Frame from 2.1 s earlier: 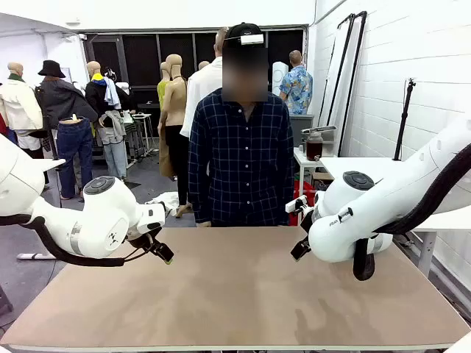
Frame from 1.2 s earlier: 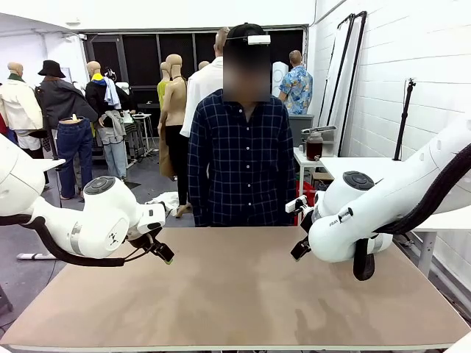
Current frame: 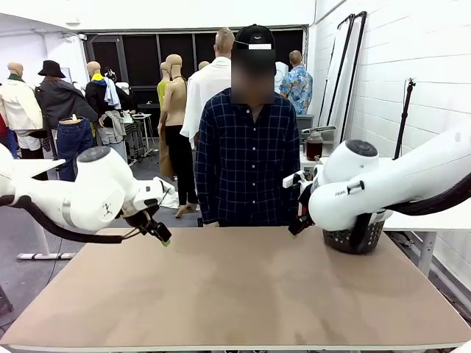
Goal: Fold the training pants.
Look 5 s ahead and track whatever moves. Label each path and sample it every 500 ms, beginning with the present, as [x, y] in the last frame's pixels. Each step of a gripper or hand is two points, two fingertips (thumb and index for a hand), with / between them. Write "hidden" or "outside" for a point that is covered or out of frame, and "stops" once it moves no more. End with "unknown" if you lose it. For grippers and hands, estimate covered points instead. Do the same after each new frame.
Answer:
gray training pants: [352, 222] [352, 222] [352, 222] [352, 222] [352, 222] [352, 222] [352, 222] [353, 218] [352, 179] [333, 101] [310, 63]
hand on the left: [218, 235]/[213, 245] [213, 237]/[209, 247] [211, 238]/[207, 248] [211, 238]/[207, 248] [210, 238]/[206, 247] [209, 237]/[204, 246] [208, 236]/[203, 246] [211, 234]/[207, 243] [240, 210]/[238, 219] [290, 134]/[298, 144] [281, 46]/[291, 48]
hand on the right: [284, 238]/[287, 248] [281, 238]/[284, 248] [280, 238]/[283, 248] [280, 238]/[283, 248] [307, 228]/[313, 234] [335, 218]/[343, 221] [363, 207]/[374, 207] [360, 199]/[369, 200] [358, 136]/[367, 136] [339, 38]/[347, 33] [320, 28]/[325, 19]
robot's left gripper: [167, 244]/[148, 233] [164, 221]/[144, 211] [162, 210]/[141, 200] [160, 202]/[139, 192] stops
robot's right gripper: [312, 224]/[292, 236] [319, 211]/[299, 222] [331, 198]/[309, 210] [333, 189]/[311, 201] stops

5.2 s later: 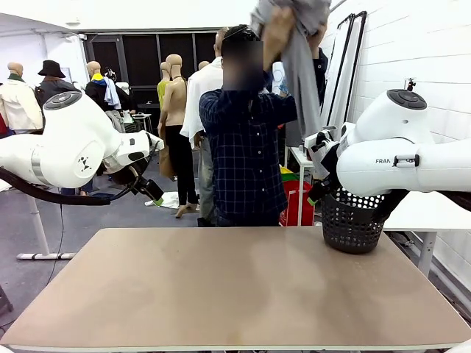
gray training pants: [300, 49] [238, 118] [225, 178] [238, 198] [241, 207] [237, 215] [235, 217] [233, 193] [232, 169] [231, 148] [229, 129]
hand on the left: [277, 10]/[288, 10] [221, 60]/[227, 66] [220, 121]/[223, 132] [233, 155]/[230, 166] [228, 164]/[226, 175] [216, 160]/[218, 169] [205, 149]/[210, 157] [199, 116]/[203, 125] [192, 82]/[196, 92] [187, 53]/[191, 62] [185, 26]/[187, 34]
hand on the right: [313, 24]/[316, 14] [279, 79]/[273, 83] [257, 123]/[252, 132] [248, 137]/[244, 144] [255, 146]/[251, 152] [264, 157]/[260, 166] [272, 157]/[269, 168] [277, 117]/[274, 126] [282, 76]/[278, 84] [285, 45]/[281, 56] [287, 20]/[283, 38]

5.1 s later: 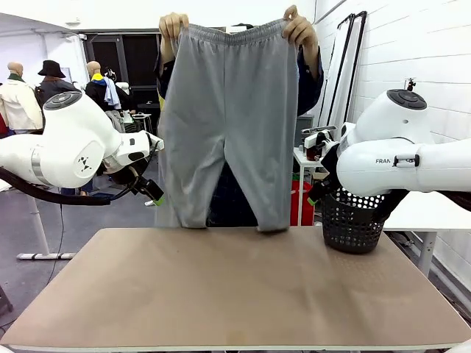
gray training pants: [228, 125] [232, 135] [238, 168] [243, 176] [248, 184] [247, 178] [244, 181] [240, 186] [234, 184] [229, 179] [223, 171]
hand on the left: [184, 21]/[186, 28] [177, 28]/[180, 35] [195, 72]/[191, 82] [215, 88]/[213, 96] [236, 103]/[235, 109] [226, 100]/[226, 96] [220, 95]/[222, 86] [218, 96]/[220, 90] [221, 98]/[224, 92] [225, 85]/[224, 93] [233, 75]/[225, 86]
hand on the right: [288, 15]/[283, 34] [279, 19]/[277, 44] [264, 79]/[266, 89] [259, 90]/[258, 96] [254, 101]/[250, 103] [262, 97]/[258, 102] [267, 94]/[263, 102] [264, 95]/[258, 103] [247, 97]/[240, 103] [253, 127]/[252, 136] [257, 158]/[254, 165]

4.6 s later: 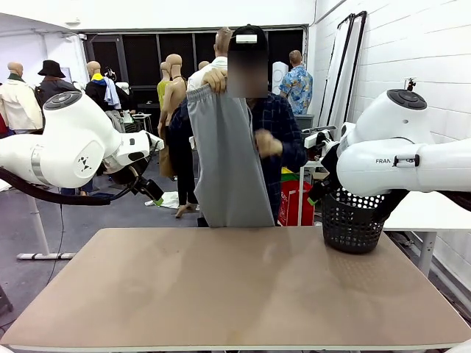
gray training pants: [228, 177] [222, 170] [224, 168] [216, 155] [213, 152] [214, 153] [218, 159] [224, 170] [230, 181] [228, 188] [224, 190]
hand on the left: [226, 82]/[224, 93] [235, 74]/[225, 85] [224, 76]/[213, 86] [232, 51]/[220, 63] [227, 47]/[216, 58] [226, 49]/[215, 60] [224, 58]/[215, 69] [219, 76]/[213, 86] [214, 95]/[211, 104] [223, 102]/[217, 108] [224, 113]/[222, 120]
hand on the right: [256, 135]/[255, 144] [258, 163]/[253, 171] [265, 183]/[260, 192] [250, 207]/[245, 219] [253, 217]/[251, 230] [257, 218]/[256, 230] [257, 201]/[255, 212] [248, 160]/[245, 168] [240, 120]/[235, 125] [234, 104]/[227, 109] [231, 110]/[224, 115]

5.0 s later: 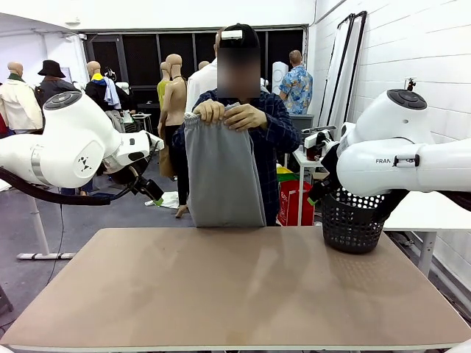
gray training pants: [224, 190] [220, 194] [223, 189] [229, 188] [235, 187] [236, 193] stops
hand on the left: [224, 113]/[222, 120] [226, 123]/[224, 132] [237, 116]/[233, 127] [248, 117]/[239, 132] [259, 119]/[244, 138] [259, 130]/[246, 152] stops
hand on the right: [231, 110]/[224, 115] [259, 126]/[262, 132] [277, 201]/[282, 209] [288, 207]/[291, 216] [298, 213]/[300, 222] [306, 215]/[308, 224] [302, 216]/[303, 225] [298, 217]/[299, 226] stops
robot's left gripper: [160, 202]/[139, 192] [160, 202]/[139, 192] [160, 202]/[139, 192] [160, 202]/[139, 192] [160, 202]/[139, 192] [160, 202]/[139, 192] [160, 204]/[140, 192] [156, 208]/[146, 190] [156, 207]/[155, 187] stops
robot's right gripper: [333, 189]/[311, 201] [333, 189]/[311, 201] [333, 189]/[311, 201] [333, 189]/[311, 201] [333, 189]/[311, 201] [333, 189]/[311, 201] [332, 189]/[311, 202] [322, 186]/[308, 203] [307, 187]/[299, 206] [307, 185]/[299, 205] [304, 183]/[297, 203]

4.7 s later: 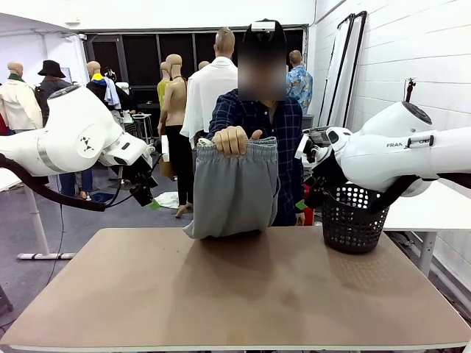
robot's left gripper: [156, 207]/[156, 186] [161, 209]/[162, 188] [168, 209]/[171, 188] [179, 203]/[182, 182] [191, 201]/[193, 181] [192, 201]/[195, 182] [197, 198]/[199, 179] [203, 195]/[204, 177] [206, 192]/[207, 173] [207, 189]/[208, 170] [208, 184]/[209, 166]
robot's right gripper: [306, 186]/[298, 206] [299, 181]/[294, 202] [293, 183]/[288, 202] [286, 181]/[282, 200] [280, 178]/[277, 196] [280, 181]/[277, 198] [278, 179]/[275, 196] [276, 178]/[274, 195] [274, 175]/[272, 192] [271, 170]/[269, 187] [269, 168]/[267, 184]

